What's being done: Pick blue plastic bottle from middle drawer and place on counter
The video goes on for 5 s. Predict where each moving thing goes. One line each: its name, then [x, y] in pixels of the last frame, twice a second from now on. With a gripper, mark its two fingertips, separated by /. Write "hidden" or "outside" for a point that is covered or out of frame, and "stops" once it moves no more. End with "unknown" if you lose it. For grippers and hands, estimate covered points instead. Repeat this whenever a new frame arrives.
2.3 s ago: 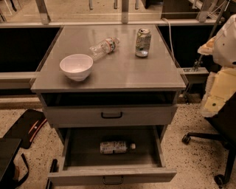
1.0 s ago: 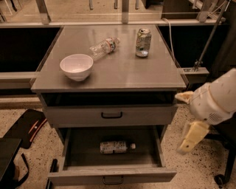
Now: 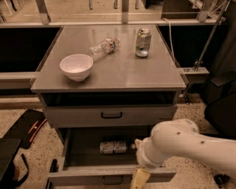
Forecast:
robot gripper with yellow fingers: [133, 188]/[136, 141] [117, 188]/[124, 141] [118, 188]/[124, 141] [115, 173]/[119, 133] [113, 168]/[116, 130] [111, 169]/[114, 131] [104, 169]/[113, 134] [99, 165]/[113, 131] [99, 166]/[112, 131] [98, 166]/[111, 131] [96, 167]/[109, 132]

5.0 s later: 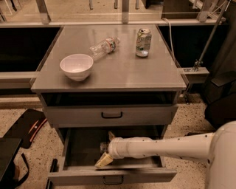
blue-labeled plastic bottle: [117, 147] [117, 147] [117, 147] [117, 147] [117, 147] [117, 149] [116, 149] [116, 148] [115, 147] [119, 140] [122, 137]
robot gripper with yellow fingers: [96, 167]/[109, 132] [96, 161]/[110, 128] [94, 159]/[108, 127] [98, 161]/[111, 129] [104, 165]/[115, 133] [104, 159]/[112, 137] [104, 155]/[110, 139] [104, 154]/[110, 139] [104, 152]/[109, 138] [109, 146]/[113, 131] [111, 143]/[115, 127]

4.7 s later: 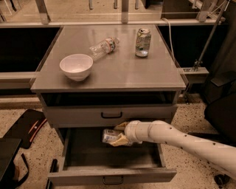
blue-labeled plastic bottle: [121, 138] [122, 137] [123, 133] [123, 127] [123, 121] [121, 102] [120, 83] [125, 68] [131, 50] [133, 60] [135, 69]
robot gripper with yellow fingers: [110, 144]/[114, 128] [111, 143]/[115, 126] [111, 139]/[116, 122] [111, 135]/[116, 116] [111, 130]/[115, 110] [108, 113]/[113, 90] [105, 95]/[111, 70] [109, 79]/[114, 55] [114, 60]/[119, 37] [119, 69]/[122, 47] [123, 78]/[124, 57]

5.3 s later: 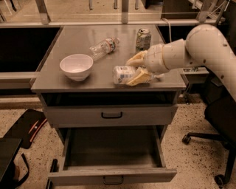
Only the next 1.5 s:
blue-labeled plastic bottle: [137, 75] [133, 72] stops
robot gripper with yellow fingers: [126, 83]/[126, 63] [122, 80]/[122, 60] stops

